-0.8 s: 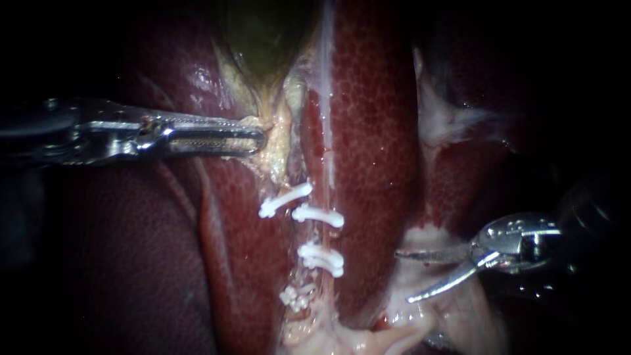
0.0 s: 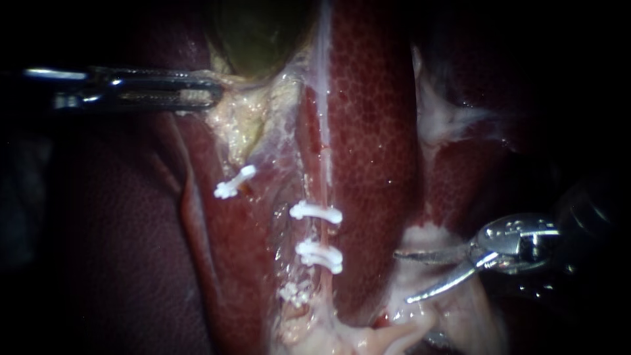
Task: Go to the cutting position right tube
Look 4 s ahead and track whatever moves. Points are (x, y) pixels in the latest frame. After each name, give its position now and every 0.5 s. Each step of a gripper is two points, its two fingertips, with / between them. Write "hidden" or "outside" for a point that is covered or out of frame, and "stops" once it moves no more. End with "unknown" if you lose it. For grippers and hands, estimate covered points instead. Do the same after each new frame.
left gripper: (221, 90)/(219, 99) (206, 81)/(204, 90) (209, 84)/(207, 93) (211, 85)/(209, 94) (212, 87)/(210, 96) stops
right gripper: (394, 253)/(406, 301) (392, 254)/(404, 301) (352, 244)/(359, 287) (338, 236)/(342, 276) (327, 229)/(328, 266) (326, 227)/(323, 262) (312, 225)/(307, 258) (290, 224)/(292, 259) (277, 234)/(281, 268)

